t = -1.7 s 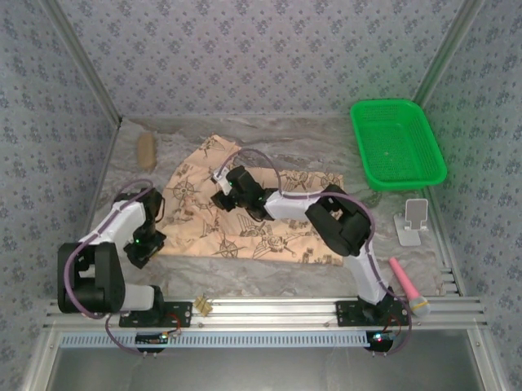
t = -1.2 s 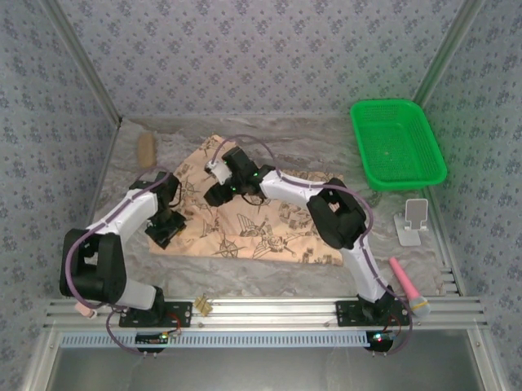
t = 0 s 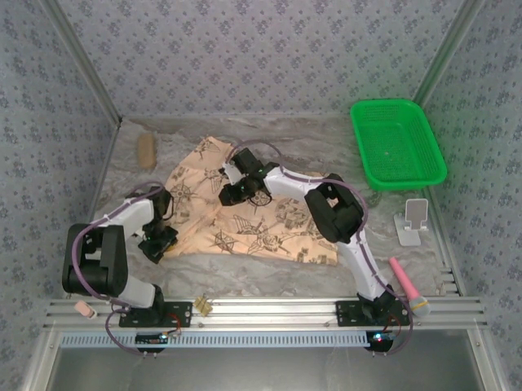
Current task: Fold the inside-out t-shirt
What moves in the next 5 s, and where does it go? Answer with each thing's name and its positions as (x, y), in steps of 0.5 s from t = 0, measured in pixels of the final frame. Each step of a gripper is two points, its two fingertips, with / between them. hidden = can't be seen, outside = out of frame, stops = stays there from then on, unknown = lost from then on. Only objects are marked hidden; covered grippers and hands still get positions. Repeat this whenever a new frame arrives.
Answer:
peach printed t-shirt: (241, 210) (242, 211) (242, 211) (242, 211) (242, 211) (242, 210) (242, 208) (241, 207) (241, 207) (242, 216) (243, 225)
robot's left gripper: (160, 261)/(168, 253) (149, 235)/(168, 218) (177, 163)/(196, 158) (196, 140)/(213, 139) (198, 144)/(215, 143) (200, 147)/(211, 146) (206, 147)/(206, 147) (200, 133)/(200, 133) (202, 138)/(202, 138) (194, 155)/(194, 155) (160, 174)/(178, 185)
robot's right gripper: (222, 202)/(224, 202) (248, 192)/(259, 188) (312, 157)/(326, 155) (322, 173)/(337, 173) (325, 175)/(340, 176) (325, 174)/(339, 176) (327, 168)/(340, 166) (331, 179)/(332, 179) (327, 177)/(327, 176) (329, 193)/(329, 193) (332, 225)/(334, 215)

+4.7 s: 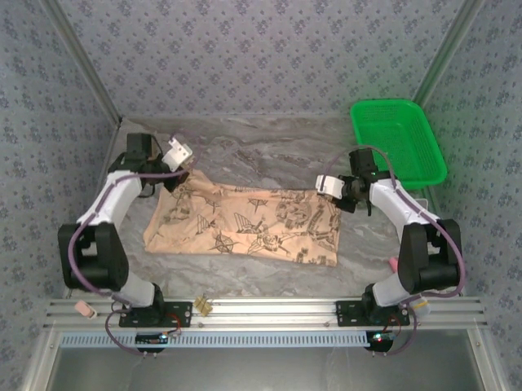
robot's left gripper: (188, 173)/(188, 173) (146, 174)/(172, 180) (166, 200)/(183, 188) (167, 196)/(181, 182) (172, 197)/(175, 194) (169, 198)/(172, 195) (167, 199)/(170, 196) (165, 193)/(171, 187) (178, 201)/(183, 196) (174, 196)/(180, 191) (168, 200)/(176, 192)
robot's right gripper: (333, 199)/(333, 198) (331, 227)/(333, 215) (269, 212)/(267, 199) (197, 185)/(199, 167) (196, 198)/(201, 191) (195, 202)/(195, 201) (198, 218)/(197, 212) (191, 208)/(190, 197) (191, 210)/(191, 209) (191, 212)/(191, 211) (212, 243)/(209, 235)

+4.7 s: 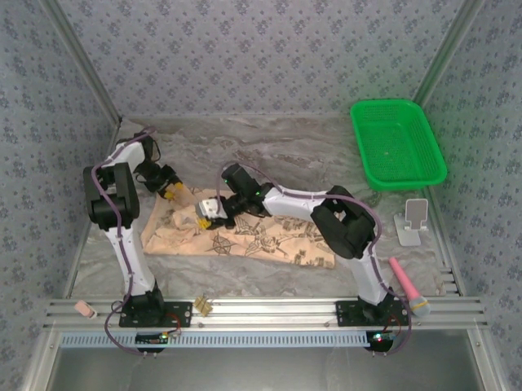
peach printed t-shirt: (240, 226) (239, 225) (238, 225) (237, 225) (231, 223) (226, 222) stops
robot's left gripper: (173, 196)/(179, 190) (160, 210)/(169, 202) (167, 218)/(175, 210) (174, 209)/(175, 209) (167, 204)/(167, 204) (158, 204)/(164, 198) (162, 211)/(162, 211) (162, 227)/(167, 220) (163, 212)/(164, 212) (159, 234)/(167, 225) (171, 234)/(171, 234)
robot's right gripper: (200, 227)/(200, 226) (211, 236)/(208, 227) (184, 223)/(184, 208) (183, 219)/(184, 217) (188, 225)/(188, 225) (194, 242)/(193, 233) (219, 198)/(239, 172) (303, 201)/(330, 205) (301, 208)/(327, 215) (311, 218)/(326, 226) (318, 220)/(318, 220)

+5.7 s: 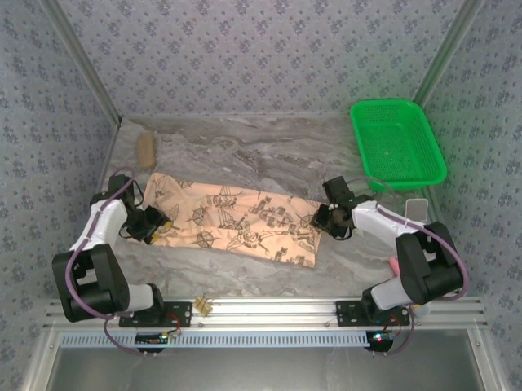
peach printed t-shirt: (226, 221) (226, 221) (226, 221) (228, 220) (239, 213) (252, 215) (255, 217) (264, 218) (276, 221) (281, 222) (282, 223)
robot's left gripper: (159, 237)/(168, 227) (164, 233)/(165, 231) (156, 224)/(156, 224) (170, 223)/(176, 217) (180, 215)/(187, 211) (217, 249)/(225, 246) (222, 221)/(233, 220) (232, 244)/(241, 246) (285, 248)/(293, 250) (298, 242)/(307, 248) (228, 198)/(253, 203)
robot's right gripper: (315, 224)/(323, 229) (245, 208)/(261, 208) (201, 221)/(215, 220) (262, 209)/(277, 209) (289, 199)/(303, 203) (292, 158)/(308, 167) (302, 182)/(321, 192) (289, 170)/(308, 175) (275, 155)/(293, 159) (284, 149)/(300, 156) (305, 198)/(322, 205)

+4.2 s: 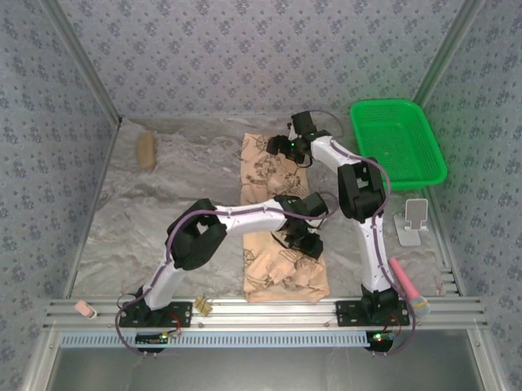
peach printed t-shirt: (281, 222) (281, 222) (282, 223) (274, 217) (265, 210) (258, 204) (257, 203) (257, 203) (257, 203) (257, 200) (260, 218)
robot's left gripper: (306, 252)/(315, 256) (264, 213)/(286, 229) (239, 186)/(264, 190) (244, 176)/(267, 174) (220, 165)/(242, 158) (225, 162)/(249, 159) (234, 229)/(251, 251) (236, 241)/(240, 271) (236, 251)/(234, 276) (236, 264)/(236, 264) (242, 275)/(242, 275)
robot's right gripper: (271, 150)/(287, 156) (305, 155)/(323, 164) (301, 208)/(314, 212) (293, 199)/(302, 201) (274, 184)/(286, 189) (286, 182)/(305, 186) (302, 190)/(323, 165) (301, 267)/(292, 241) (296, 271)/(285, 248) (292, 255)/(292, 254) (297, 267)/(297, 266)

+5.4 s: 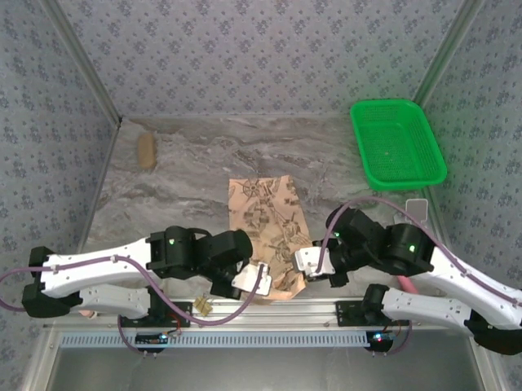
peach printed t-shirt: (266, 241) (275, 240) (273, 232) (273, 229) (273, 228) (272, 226) (272, 226) (272, 226) (273, 227) (271, 222) (264, 185)
robot's left gripper: (252, 283)/(252, 283) (244, 243)/(244, 243) (246, 212)/(246, 212) (244, 173)/(248, 186) (222, 157)/(238, 161) (223, 194)/(239, 195) (225, 187)/(243, 190) (233, 186)/(244, 198) (241, 193)/(246, 205) (243, 203)/(243, 203) (234, 155)/(234, 155)
robot's right gripper: (301, 274)/(301, 273) (304, 236)/(304, 235) (296, 205)/(296, 204) (291, 183)/(296, 178) (294, 177)/(305, 171) (295, 189)/(300, 188) (295, 189)/(306, 188) (292, 185)/(304, 185) (292, 189)/(293, 189) (291, 190)/(291, 190) (282, 153)/(282, 153)

